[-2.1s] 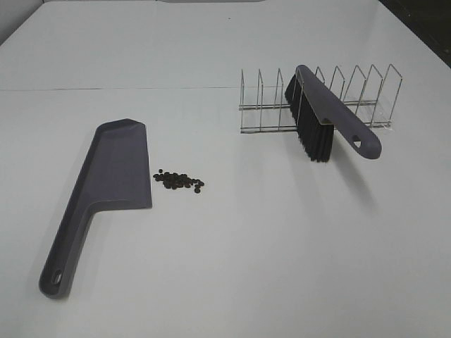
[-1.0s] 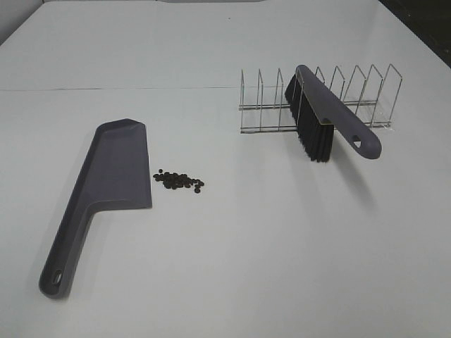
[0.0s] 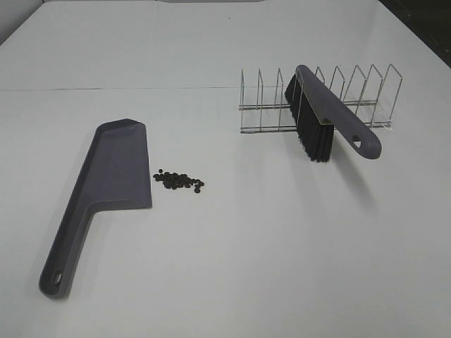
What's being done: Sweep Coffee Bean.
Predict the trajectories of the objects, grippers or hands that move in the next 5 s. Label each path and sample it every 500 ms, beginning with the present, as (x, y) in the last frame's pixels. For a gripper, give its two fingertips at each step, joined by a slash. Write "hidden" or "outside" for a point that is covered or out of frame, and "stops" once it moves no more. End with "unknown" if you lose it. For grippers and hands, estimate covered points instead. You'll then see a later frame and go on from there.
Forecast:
gray dustpan: (101, 191) (101, 191) (101, 191) (101, 191) (101, 191) (101, 191) (101, 191) (101, 191) (101, 191) (94, 191) (84, 190)
left gripper: outside outside outside outside outside outside (8, 231)/(72, 220) (28, 244)/(90, 234) (40, 241)/(98, 232) (43, 237)/(83, 233) (40, 232)/(61, 234)

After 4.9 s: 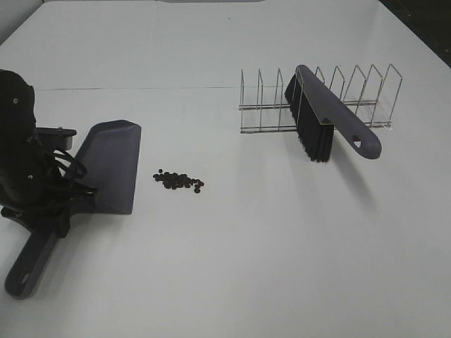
gray dustpan: (85, 192) (79, 175) (79, 177) stops
gray brush with black bristles: (326, 117) (326, 117) (326, 117) (326, 117) (326, 117) (326, 117) (326, 117) (326, 117) (324, 117) (324, 116) (337, 105)
left gripper: (42, 234)/(63, 237) (25, 215)/(46, 218) (25, 217)/(45, 220) (26, 218)/(47, 222) (28, 219)/(48, 223) (29, 220)/(50, 223) stops
right gripper: outside outside outside outside (430, 68)/(450, 77) (365, 58)/(426, 68) (319, 72)/(369, 76) (302, 94)/(348, 96) (299, 112)/(337, 110) (309, 118)/(332, 114) (320, 107)/(343, 101)

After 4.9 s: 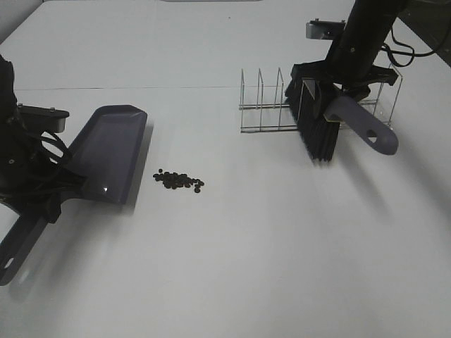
gray dustpan: (82, 178) (82, 179) (78, 181) (80, 184) (92, 189) (97, 194) (98, 195) stops
gray brush with black bristles: (333, 115) (347, 89) (353, 112) (348, 139) (306, 159) (246, 164) (190, 177) (153, 174) (139, 159) (142, 132) (176, 87)
pile of dark coffee beans: (178, 181) (178, 181) (178, 181) (178, 181) (178, 181) (178, 181) (163, 187) hidden hidden hidden (105, 187)
left gripper: (32, 220)/(53, 223) (30, 220)/(51, 223) (24, 219)/(44, 223) (24, 219)/(43, 224) (38, 222)/(55, 229) (45, 226)/(62, 234) (46, 229)/(63, 237) (48, 229)/(65, 238) (49, 229)/(67, 238) (50, 231)/(67, 239) (50, 234)/(69, 241)
right gripper: (316, 117)/(339, 111) (329, 92)/(353, 85) (332, 119)/(358, 110) (324, 148)/(351, 138) (284, 167)/(305, 157) (228, 174)/(247, 164) (173, 184)/(194, 175) (136, 176)/(158, 168) (120, 164)/(144, 155) (126, 141)/(150, 132) (162, 97)/(186, 87)

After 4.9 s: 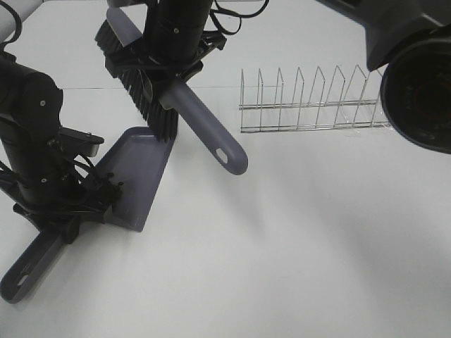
gray dustpan: (100, 200) (98, 173) (90, 154) (75, 151) (75, 150) (75, 150) (75, 150) (75, 150) (75, 152) stops
gray brush with black bristles: (166, 92) (236, 55) (314, 46) (387, 113) (396, 142) (385, 143) (373, 140) (360, 136) (346, 125) (342, 115) (339, 112)
pile of dark coffee beans: (106, 190) (101, 164) (91, 147) (77, 144) (76, 143) (77, 144) (77, 144) (77, 144) (77, 145) stops
left gripper: (51, 237)/(69, 244) (49, 215)/(69, 220) (42, 201)/(63, 204) (28, 198)/(50, 200) (29, 198)/(51, 200) (30, 198)/(52, 200) (30, 198)/(52, 200) (30, 198)/(52, 200) (29, 199)/(52, 201) stops
right gripper: (154, 104)/(178, 94) (212, 57)/(239, 47) (285, 47)/(314, 36) (368, 127)/(400, 117) (378, 157)/(407, 149) (367, 154)/(394, 148) (355, 146)/(380, 141) (343, 138)/(366, 134) (331, 126)/(353, 124) (327, 118)/(349, 116) (318, 110)/(353, 107)

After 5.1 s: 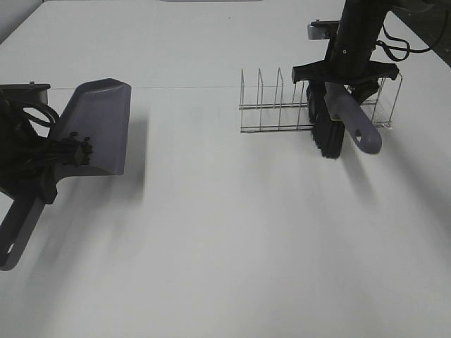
gray dustpan: (74, 154) (74, 155) (73, 161) (73, 162) (83, 166) (92, 169) (101, 173) stops
pile of dark coffee beans: (76, 148) (76, 149) (75, 154) (76, 156) (86, 159) (95, 163) (104, 166) stops
left gripper: (28, 201)/(50, 204) (28, 202)/(50, 205) (26, 207)/(48, 209) (27, 208)/(49, 211) (39, 209)/(61, 211) (51, 209)/(73, 211) (60, 207)/(83, 209) (48, 190)/(84, 189) (36, 172)/(84, 169) (10, 123)/(48, 120) outside
right gripper: (316, 108)/(354, 106) (312, 93)/(357, 94) (316, 36)/(368, 36) (340, 41)/(398, 40) (361, 68)/(416, 69) (382, 96)/(435, 99) (400, 119)/(450, 124) (401, 120)/(450, 125) (401, 121)/(450, 126) (406, 128)/(450, 133) (434, 128)/(450, 133)

